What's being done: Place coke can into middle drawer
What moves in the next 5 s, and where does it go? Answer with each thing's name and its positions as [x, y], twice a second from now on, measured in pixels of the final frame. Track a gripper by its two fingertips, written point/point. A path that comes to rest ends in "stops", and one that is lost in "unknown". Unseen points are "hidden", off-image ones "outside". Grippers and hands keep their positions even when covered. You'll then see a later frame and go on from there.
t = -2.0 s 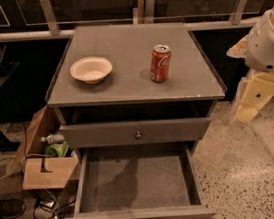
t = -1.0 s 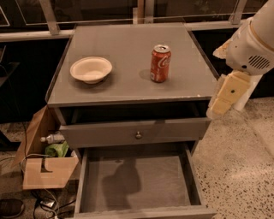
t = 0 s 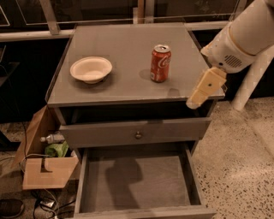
red coke can: [161, 63] [161, 63] [161, 63] [161, 63] [161, 63] [161, 63] [161, 63] [154, 65] [150, 64] stops
robot gripper: [191, 105]/[201, 51] [173, 95]/[188, 50] [157, 88]/[175, 50] [158, 86]/[174, 50] [157, 83]/[171, 50] [156, 84]/[170, 51] [156, 82]/[169, 53] [159, 74]/[164, 61] [162, 68]/[162, 65] stops

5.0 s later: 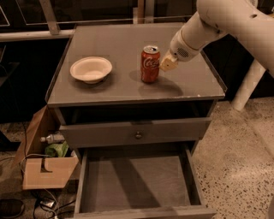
robot gripper: [162, 68]/[162, 65] [160, 75]/[165, 60] [157, 81]/[168, 54] [153, 84]/[167, 51] [145, 81]/[160, 49] [140, 80]/[155, 49] [139, 80]/[154, 49] [142, 76]/[152, 55] [144, 74]/[151, 59] [145, 74]/[152, 59] [148, 72]/[155, 56]

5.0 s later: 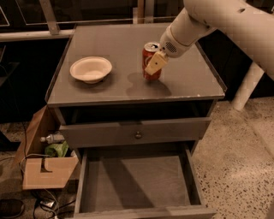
red coke can: [152, 61] [164, 61] [167, 59] [173, 64] [194, 79] [198, 85] [203, 92] [214, 106] [213, 115] [209, 124] [205, 136]
robot gripper: [148, 72]/[155, 56] [160, 73]/[166, 56] [163, 72]/[169, 54] [170, 77]/[175, 59] [191, 93]/[196, 73] [195, 99]/[200, 79] [199, 106]/[205, 85] [209, 121]/[215, 99] [208, 129]/[214, 107] [206, 138]/[210, 116] [203, 150]/[207, 129]

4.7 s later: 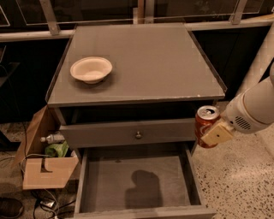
red coke can: [207, 127] [204, 141] [202, 155] [199, 167] [195, 172] [193, 174] [187, 176] [179, 181] [171, 186] [167, 189] [167, 189]
robot gripper: [205, 142]/[209, 119] [202, 155]/[206, 134] [200, 168]/[203, 148] [196, 179]/[200, 160] [192, 183]/[197, 165] [189, 184]/[194, 167] [184, 186]/[188, 169] [177, 191]/[180, 174] [171, 196]/[173, 179] [168, 199]/[170, 182] [167, 198]/[168, 182]

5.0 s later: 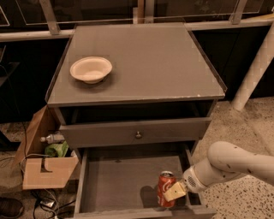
red coke can: [167, 189] [165, 188] [163, 186] [162, 184] [161, 187] [159, 189] [158, 191] [157, 193] [157, 194] [157, 194] [159, 193]
robot gripper: [167, 198]/[168, 182] [164, 196]/[166, 181] [163, 193]/[165, 179] [161, 191]/[163, 178] [160, 193]/[162, 180] [159, 195]/[161, 182] [157, 197]/[160, 185] [156, 199]/[158, 186] [155, 199]/[158, 187] [155, 199]/[159, 186] [152, 201]/[162, 181]

